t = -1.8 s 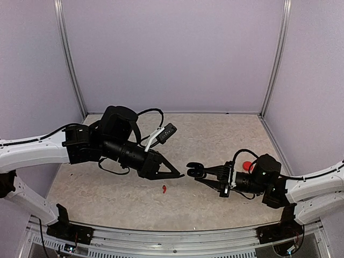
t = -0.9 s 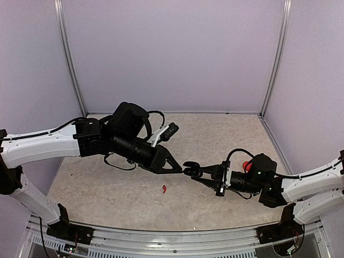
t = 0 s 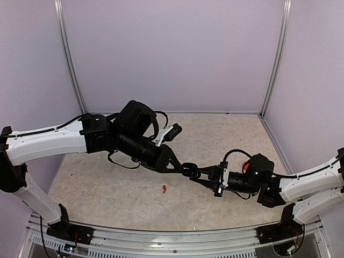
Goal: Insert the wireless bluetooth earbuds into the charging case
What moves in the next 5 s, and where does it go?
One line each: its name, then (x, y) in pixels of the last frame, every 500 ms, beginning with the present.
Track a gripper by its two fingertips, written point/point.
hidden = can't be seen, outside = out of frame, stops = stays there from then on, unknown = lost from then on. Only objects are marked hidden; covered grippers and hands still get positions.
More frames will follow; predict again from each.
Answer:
black charging case: (190, 170) (189, 170) (188, 172) (187, 173) (187, 172) (188, 170) (190, 169) (194, 166) (200, 168) (199, 173) (196, 177)
black earbud: (184, 171) (183, 171) (183, 173) (182, 174) (181, 173) (179, 172) (180, 170) (184, 167) (188, 171) (187, 176) (185, 180)
robot's left gripper: (179, 170)/(182, 170) (178, 170)/(181, 171) (178, 172)/(181, 173) (178, 173)/(181, 173) (178, 171)/(182, 172) (177, 168)/(185, 169) (180, 159)/(188, 163) (153, 141)/(164, 154) (159, 135)/(170, 160) (170, 151)/(179, 182) (172, 152)/(181, 182)
robot's right gripper: (190, 179)/(192, 171) (189, 179)/(191, 172) (188, 182)/(190, 174) (188, 182)/(190, 175) (188, 182)/(190, 175) (189, 179)/(190, 172) (189, 178)/(190, 170) (193, 176)/(195, 168) (201, 178)/(201, 169) (199, 184)/(199, 175) (198, 187)/(197, 178)

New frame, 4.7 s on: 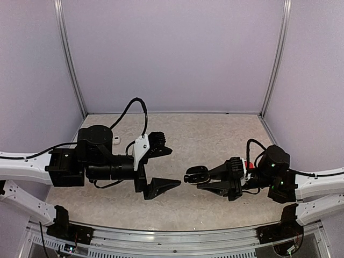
robot's left gripper: (171, 152)/(180, 183) (173, 152)/(181, 182) (174, 153)/(182, 183) (176, 155)/(183, 185) (182, 158)/(189, 188) (184, 158)/(190, 187) (187, 159)/(194, 186) (188, 161)/(193, 193) (180, 156)/(184, 189) (179, 158)/(183, 190) (182, 159)/(186, 189)
robot's right gripper: (198, 186)/(197, 177) (197, 189)/(195, 180) (196, 190)/(195, 181) (196, 190)/(194, 181) (194, 190)/(193, 181) stops

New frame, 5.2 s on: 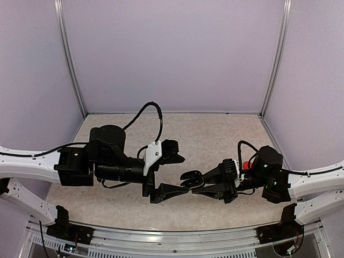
robot's left gripper: (183, 160)/(188, 189) (183, 159)/(187, 186) (184, 158)/(187, 184) (186, 159)/(189, 184) (185, 159)/(187, 188) (180, 158)/(180, 189) (181, 157)/(183, 187) (183, 158)/(185, 185) (184, 161)/(186, 186) (183, 158)/(185, 186) (184, 161)/(184, 191)

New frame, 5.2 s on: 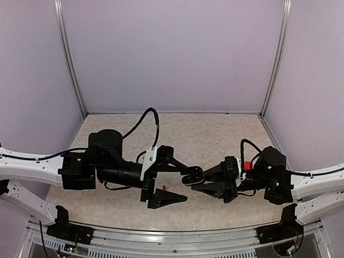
black charging case: (192, 176) (193, 176) (193, 178) (189, 179) (188, 180) (188, 180) (189, 182) (190, 185) stops
black earbud: (187, 180) hidden hidden hidden hidden (183, 185) (184, 188) (185, 190) stops
robot's left gripper: (187, 169)/(186, 199) (186, 169)/(184, 202) (186, 171)/(186, 203) (183, 159)/(186, 187) (186, 155)/(191, 181) (181, 149)/(187, 171) (165, 149)/(167, 177) (181, 170)/(181, 196) (182, 167)/(183, 192) (182, 167)/(182, 190) (184, 171)/(184, 193)
robot's right gripper: (192, 187)/(192, 178) (193, 186)/(192, 177) (193, 187)/(192, 179) (190, 188)/(189, 180) (189, 190)/(188, 182) (189, 191)/(188, 183) (192, 190)/(191, 181) (192, 197)/(190, 189) stops

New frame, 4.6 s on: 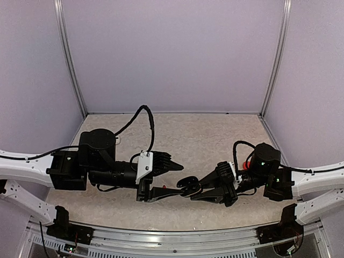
black charging case: (189, 186) (191, 187) (191, 183) (191, 180) (192, 179) (190, 179) (187, 179) (187, 180) (187, 178) (187, 174) (185, 170)
black earbud: (185, 191) (188, 192) (186, 188) (186, 185) (187, 183) hidden hidden hidden hidden hidden hidden
robot's left gripper: (182, 168)/(183, 191) (185, 172)/(185, 193) (183, 166)/(183, 192) (183, 167)/(183, 196) (187, 176)/(187, 205) (187, 171)/(190, 198) (187, 171)/(189, 191) (188, 173)/(189, 191) (187, 171)/(189, 189) (186, 164)/(191, 186) (186, 163)/(190, 180)
robot's right gripper: (192, 198)/(189, 190) (193, 199)/(191, 190) (193, 195)/(191, 186) (192, 191)/(191, 183) (193, 190)/(191, 181) (191, 188)/(189, 181) (188, 187)/(187, 182) (188, 186)/(186, 178) (187, 183)/(186, 177) (186, 174)/(186, 170) (185, 173)/(186, 169)

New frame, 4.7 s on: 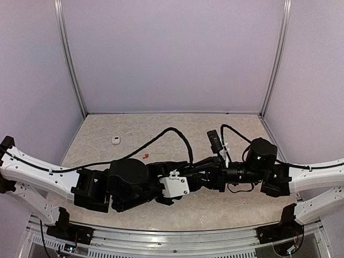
black charging case: (188, 173) (183, 167) (183, 152) (186, 135) (183, 143) stops
robot's left gripper: (186, 164)/(190, 181) (186, 162)/(190, 178) (182, 134)/(188, 145) (182, 135)/(189, 139) (179, 144)/(186, 147) (170, 142)/(185, 148) (124, 119)/(141, 116) (105, 134)/(123, 128) (108, 141)/(122, 137) (108, 139)/(123, 135) (113, 129)/(130, 126)
robot's right gripper: (185, 174)/(186, 170) (189, 171)/(191, 161) (216, 143)/(225, 130) (223, 143)/(235, 133) (221, 146)/(234, 136) (220, 148)/(233, 137) (217, 152)/(228, 140) (212, 155)/(223, 142) (211, 155)/(222, 142) (237, 146)/(251, 148) (240, 162)/(254, 165)

